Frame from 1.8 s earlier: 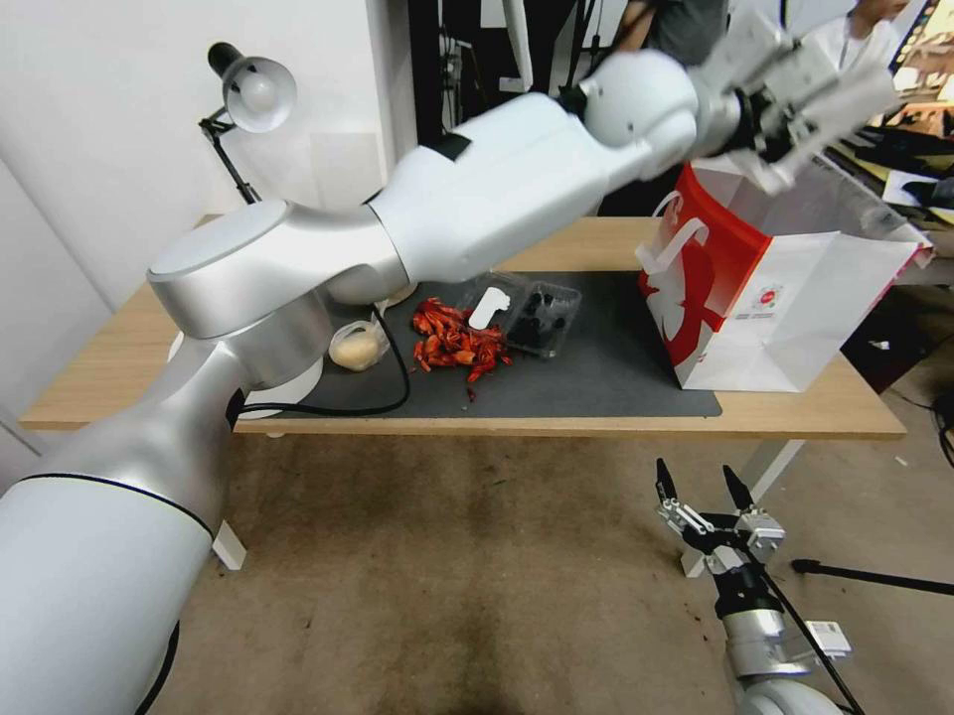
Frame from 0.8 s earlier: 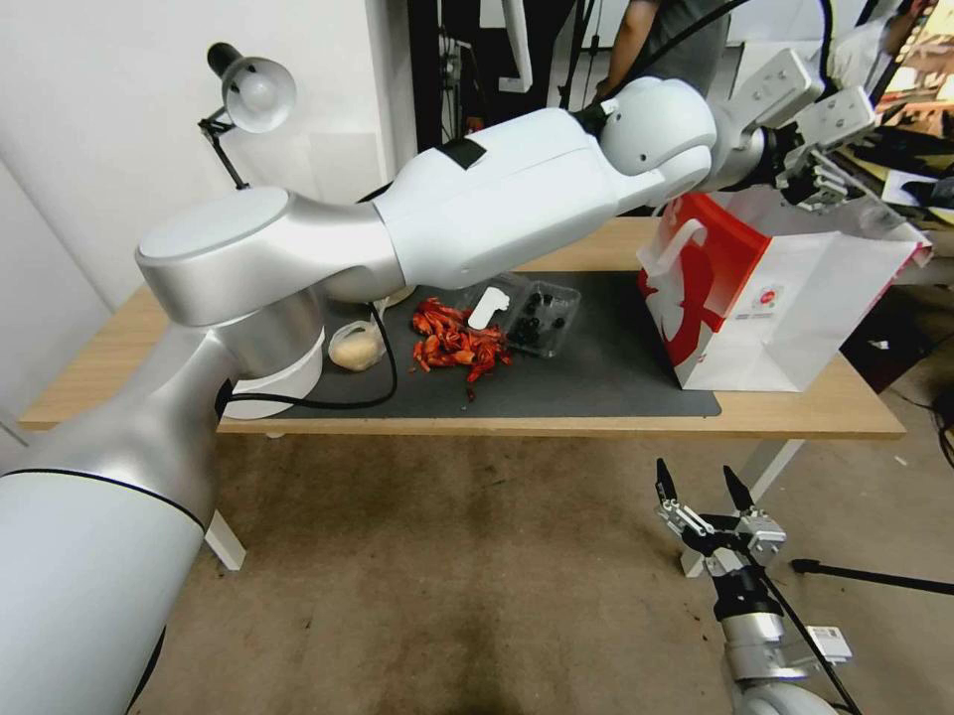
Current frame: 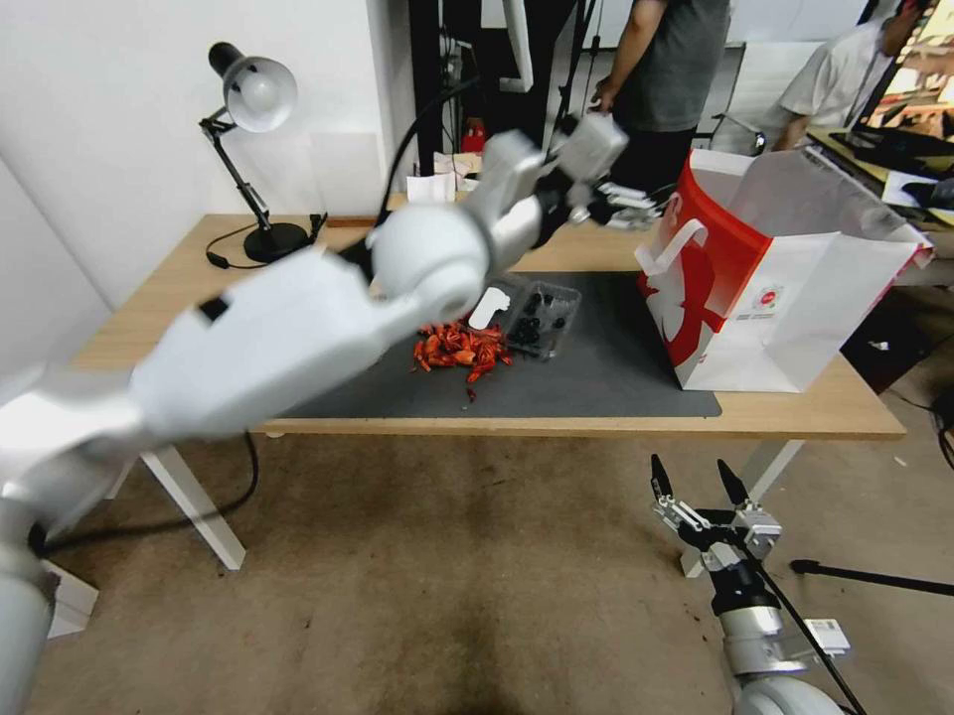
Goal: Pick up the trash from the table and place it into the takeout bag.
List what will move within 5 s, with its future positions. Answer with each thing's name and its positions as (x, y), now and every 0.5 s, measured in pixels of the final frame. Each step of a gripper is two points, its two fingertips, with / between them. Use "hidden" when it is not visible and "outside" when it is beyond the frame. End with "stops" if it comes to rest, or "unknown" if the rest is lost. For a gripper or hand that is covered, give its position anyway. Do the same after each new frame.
robot's left gripper: (594, 135)/(663, 187) (401, 238)/(472, 275) (307, 334)/(388, 349) (292, 433)/(366, 433) (295, 444)/(367, 444) (297, 444)/(368, 444) (297, 441)/(368, 443) (298, 332)/(375, 346) (309, 275)/(373, 312) (354, 281)/(405, 326) (367, 287)/(408, 337)
robot's right gripper: (722, 459)/(658, 454) (714, 455)/(650, 452) (713, 451)/(648, 450) (709, 452)/(645, 451) (708, 454)/(644, 453) (708, 453)/(644, 453) (708, 454)/(643, 453) (704, 448)/(640, 448) (700, 443)/(635, 444) (706, 452)/(640, 452) (712, 457)/(647, 456)

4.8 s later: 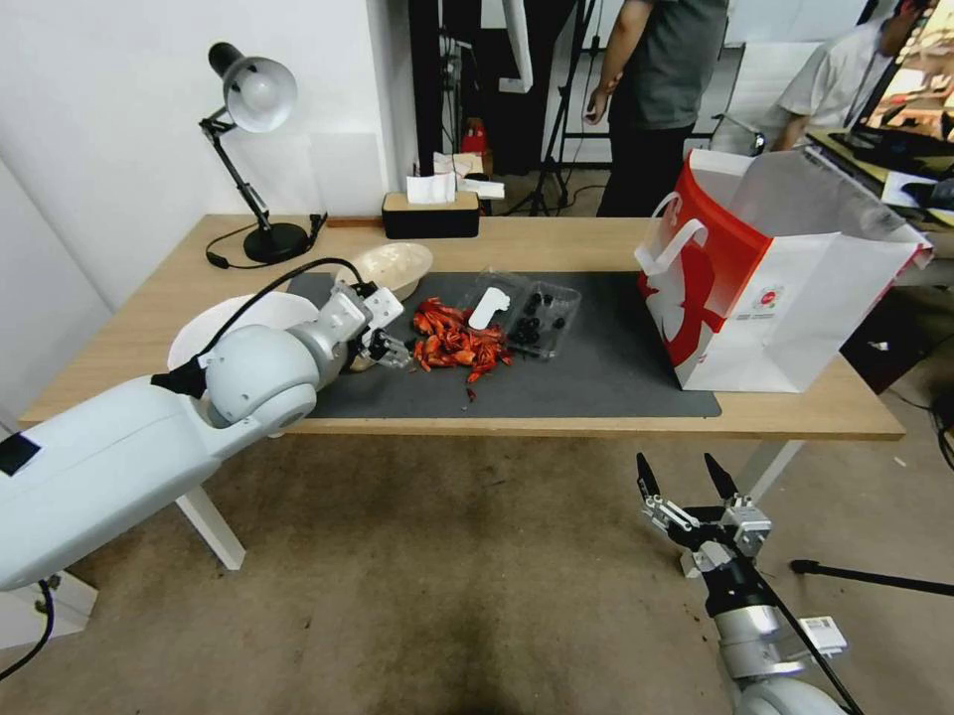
small plastic bag with bun: (358, 343) (358, 343) (358, 343) (358, 343) (358, 343) (361, 340) (365, 334) (461, 241) (658, 151) (792, 141) (813, 200)
robot's left gripper: (371, 290)/(415, 339) (372, 292)/(409, 344) (371, 304)/(402, 353) (367, 311)/(391, 354) (365, 320)/(387, 362) (369, 336)/(381, 357) (383, 336)/(384, 337) (486, 225)/(488, 226) (668, 126)/(670, 127) (836, 118)/(838, 119) (818, 202)/(820, 203)

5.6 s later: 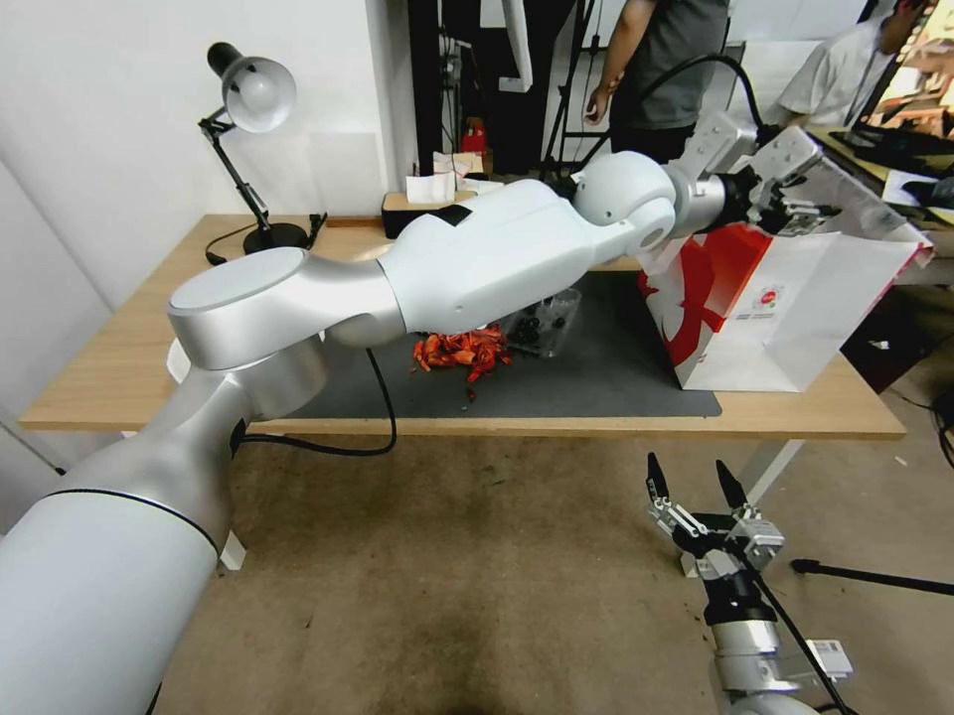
robot's left gripper: (811, 176)/(845, 207) (763, 143)/(826, 195) (604, 121)/(672, 160) (456, 178)/(525, 214) (348, 276)/(421, 299) (260, 422)/(338, 427) (273, 463)/(345, 464) (277, 464)/(348, 465) (274, 447)/(347, 451) (254, 263)/(336, 286) (323, 187)/(385, 226)
robot's right gripper: (721, 460)/(655, 453) (716, 459)/(650, 453) (705, 455)/(640, 451) (696, 452)/(631, 450) (688, 457)/(624, 455) (682, 454)/(619, 452) (686, 454)/(623, 453) stops

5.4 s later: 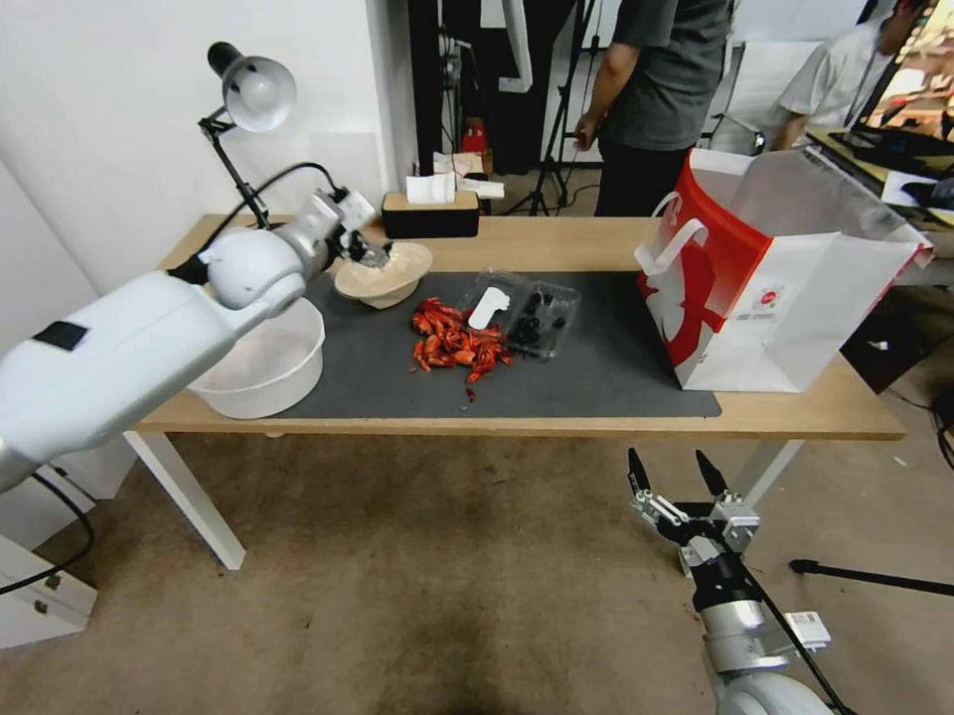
beige paper bowl: (383, 276) (383, 276) (383, 276) (382, 272) (411, 239) (580, 144) (769, 80) hidden hidden hidden hidden
robot's left gripper: (353, 209)/(395, 254) (376, 244)/(408, 291) (375, 263)/(400, 304) (371, 280)/(381, 296) (399, 267)/(399, 267) (586, 172)/(586, 172) (759, 123)/(759, 124) (757, 188)/(757, 189) (747, 187)/(745, 203) (734, 103)/(749, 166) (504, 141)/(578, 179)
robot's right gripper: (703, 451)/(638, 448) (705, 452)/(640, 448) (710, 455)/(645, 451) (706, 456)/(642, 453) (706, 459)/(642, 456) (706, 455)/(641, 450) (716, 458)/(649, 451) (718, 462)/(652, 455) (717, 465)/(652, 457) (715, 461)/(650, 453) (699, 458)/(634, 454)

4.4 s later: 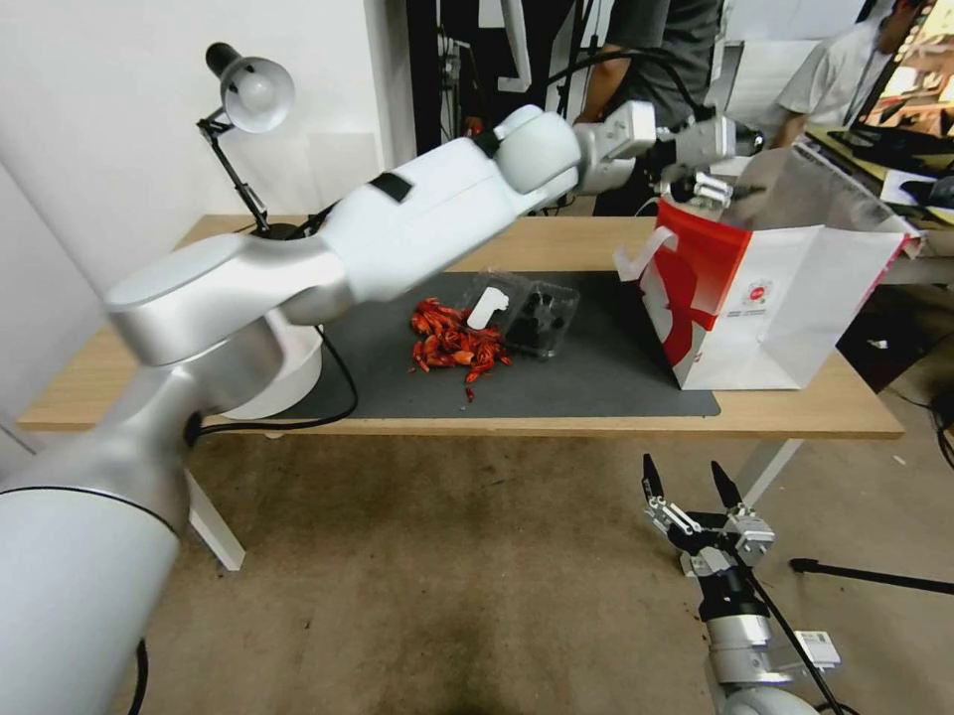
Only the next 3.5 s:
robot's left gripper: (761, 130)/(765, 185) (534, 121)/(604, 165) (366, 245)/(441, 268) (280, 406)/(355, 414) (259, 456)/(333, 457) stops
robot's right gripper: (716, 462)/(651, 454) (702, 459)/(638, 454) (687, 462)/(623, 459) (681, 463)/(617, 461) (686, 453)/(621, 453) stops

